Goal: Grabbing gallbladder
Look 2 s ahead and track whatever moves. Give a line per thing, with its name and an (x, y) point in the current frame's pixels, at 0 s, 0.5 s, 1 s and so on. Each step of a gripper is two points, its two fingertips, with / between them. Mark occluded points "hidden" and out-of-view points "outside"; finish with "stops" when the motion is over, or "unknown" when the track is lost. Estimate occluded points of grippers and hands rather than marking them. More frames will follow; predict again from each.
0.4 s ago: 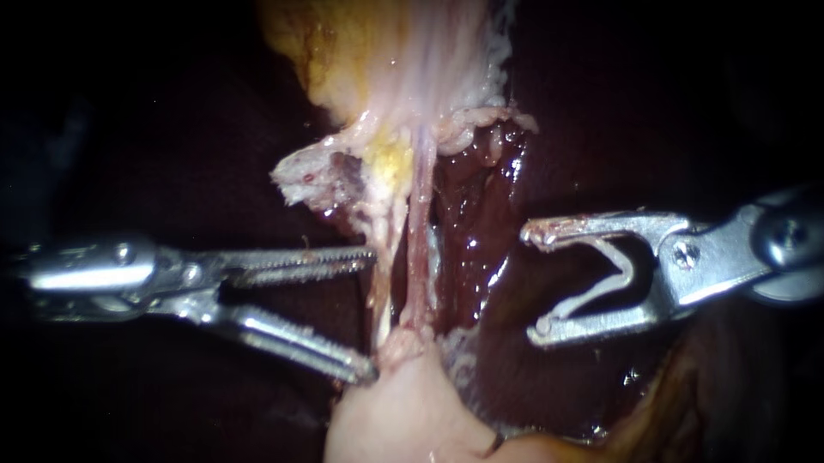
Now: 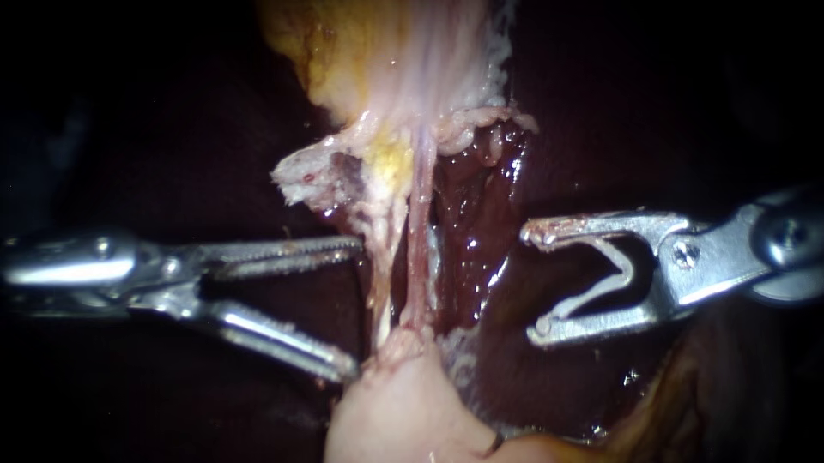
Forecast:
left gripper (serrated forceps): (360, 246)/(354, 373) (278, 168)/(281, 300) (295, 123)/(315, 242) (328, 132)/(341, 190) (348, 138)/(357, 158)

